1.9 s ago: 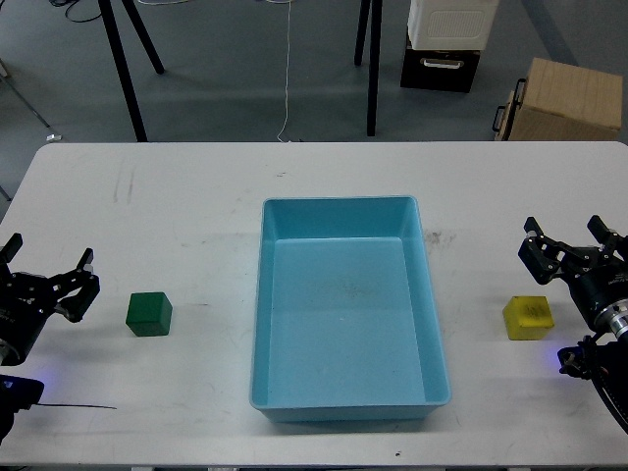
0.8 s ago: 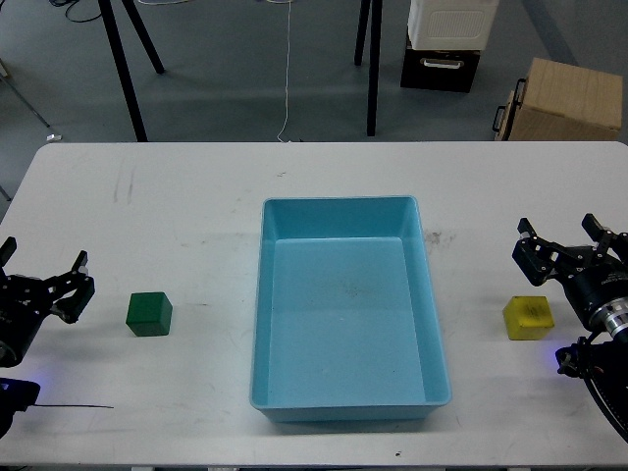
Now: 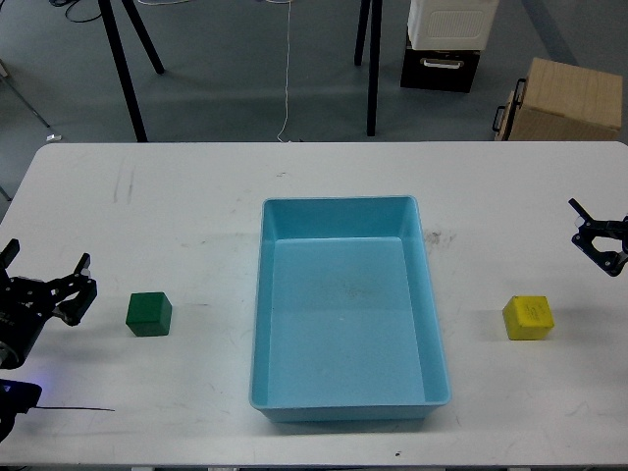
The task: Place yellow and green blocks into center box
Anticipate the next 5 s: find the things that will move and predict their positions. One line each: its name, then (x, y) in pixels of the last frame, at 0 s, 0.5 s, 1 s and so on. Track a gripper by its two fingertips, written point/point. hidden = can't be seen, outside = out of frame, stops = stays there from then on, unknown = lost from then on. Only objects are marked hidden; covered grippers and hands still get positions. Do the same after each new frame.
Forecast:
left gripper: (16, 240)/(87, 254) (16, 240)/(87, 255) (16, 243)/(87, 258) (17, 244)/(88, 259) (16, 247)/(87, 262) (13, 252)/(84, 266) (11, 254)/(81, 268) (10, 256)/(80, 270) (8, 259)/(78, 273) stops
right gripper: (571, 199)/(626, 184) (612, 150)/(626, 147) outside outside (577, 257)/(603, 265) (557, 267)/(584, 270) (533, 285)/(556, 287) (521, 294)/(543, 297) (512, 310)/(534, 311) (510, 308)/(531, 310) (510, 322)/(529, 323)

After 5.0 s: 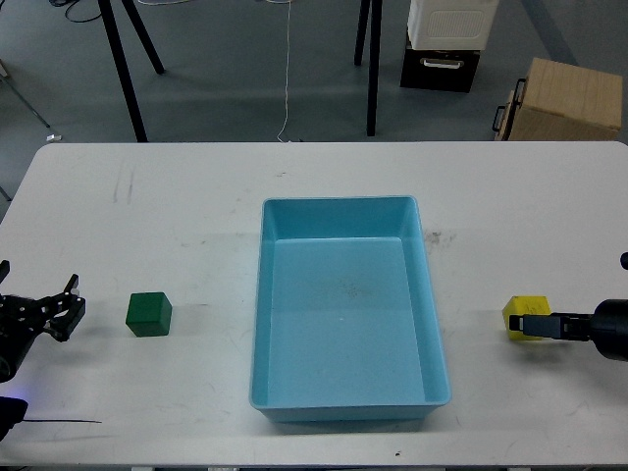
yellow block: (528, 318) (529, 318) (534, 315) (548, 231) (470, 183) (412, 219) (365, 272) (327, 315) stops
left gripper: (6, 262)/(76, 276) (3, 264)/(73, 277) (1, 268)/(70, 281) (0, 270)/(69, 282) (0, 270)/(69, 283) (0, 270)/(67, 282) (0, 269)/(65, 282) (0, 269)/(63, 282) (0, 265)/(64, 278) stops
right gripper: (510, 323)/(529, 323) (513, 320)/(527, 321) (516, 321)/(522, 322) (526, 235)/(533, 239) (451, 185)/(461, 197) (408, 196)/(427, 211) (381, 219)/(409, 236) (360, 235)/(395, 253) (500, 62)/(517, 110) (561, 50)/(573, 104) (554, 99)/(564, 153)

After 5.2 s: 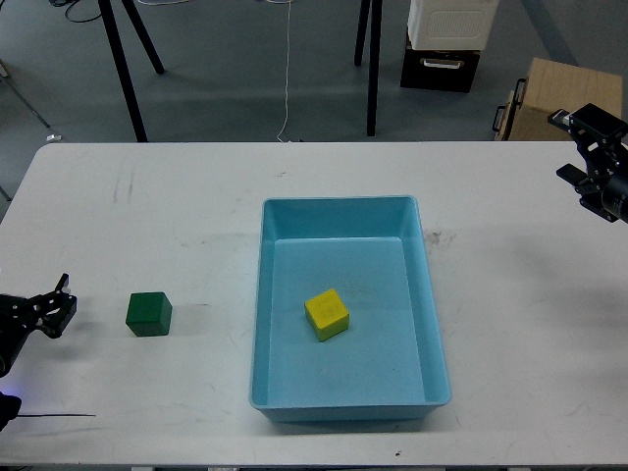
left gripper: (0, 262)/(66, 275) (0, 264)/(66, 277) (0, 264)/(65, 277) (0, 262)/(64, 275) (0, 256)/(58, 269) (0, 255)/(52, 268) (0, 255)/(28, 263) (0, 255)/(3, 258) outside (28, 169)/(51, 200) (38, 270)/(86, 279)
right gripper: (551, 117)/(560, 170) (580, 134)/(626, 125) (605, 194)/(626, 176) (562, 258)/(626, 234) (569, 229)/(626, 218) (563, 231)/(626, 222) stops

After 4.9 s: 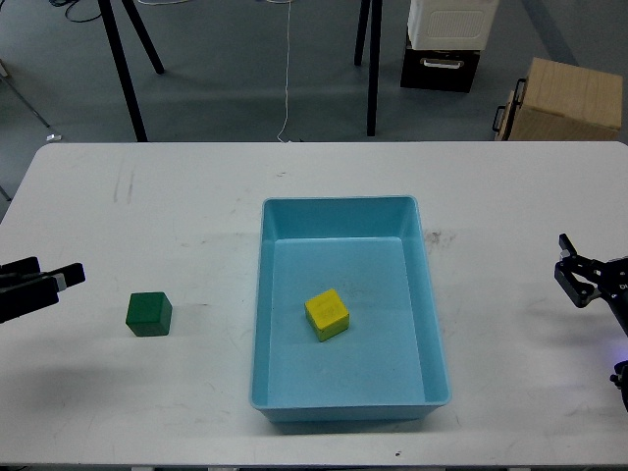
green block: (149, 314) (149, 314) (149, 314) (149, 314) (149, 314) (149, 314) (149, 314) (149, 314) (148, 313) (148, 312) (150, 298)
left gripper: (33, 263)/(81, 272) (59, 300)/(109, 315) (124, 310)/(169, 336) (105, 299)/(153, 323) (102, 306)/(150, 330) (103, 309)/(152, 331) (107, 300)/(155, 321) (116, 302)/(163, 324) (122, 302)/(169, 324) (126, 302)/(171, 321) (137, 294)/(163, 306)
right gripper: (562, 235)/(626, 227) (561, 234)/(626, 225) (569, 244)/(626, 235) (574, 243)/(626, 235) (575, 245)/(626, 236) (577, 250)/(626, 241) (578, 254)/(626, 245) (579, 258)/(626, 249) (582, 263)/(626, 254) stops

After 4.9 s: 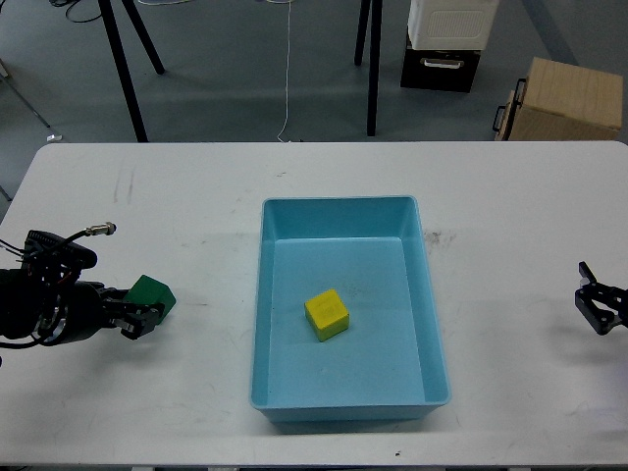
green block: (150, 300) (151, 276) (224, 266) (297, 257) (305, 266) (311, 288) (315, 294) stops
left gripper: (137, 297)/(163, 309) (137, 272)/(163, 284) (210, 261)/(234, 277) (282, 251)/(306, 270) (292, 259)/(315, 281) (298, 279)/(320, 304) (302, 284)/(324, 309) (296, 272)/(327, 307) (276, 143)/(319, 162) (95, 60)/(144, 69) (0, 89)/(26, 101)
right gripper: (582, 263)/(626, 254) (580, 263)/(626, 254) (583, 269)/(626, 260) (586, 275)/(626, 266) (588, 276)/(626, 267) (589, 276)/(626, 267) (589, 276)/(626, 267) (589, 276)/(626, 267) (587, 275)/(626, 266) (589, 264)/(626, 255) (594, 254)/(626, 245)

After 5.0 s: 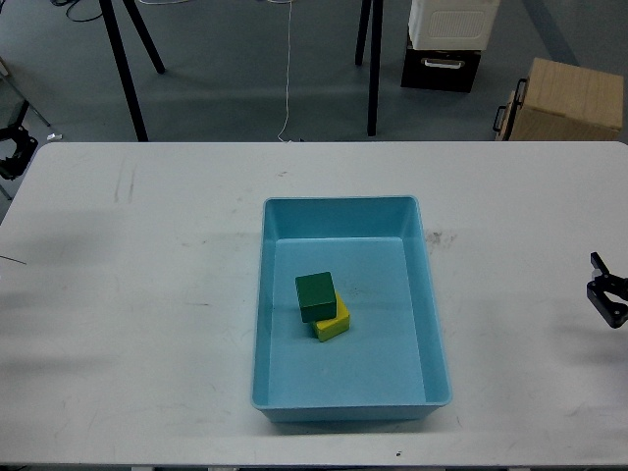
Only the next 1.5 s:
left gripper: (0, 90)/(25, 102) (0, 141)/(28, 153) (0, 149)/(45, 167) (76, 195)/(142, 217)
right gripper: (594, 254)/(626, 245) (594, 254)/(626, 245) (594, 255)/(626, 246) (573, 249)/(626, 240)

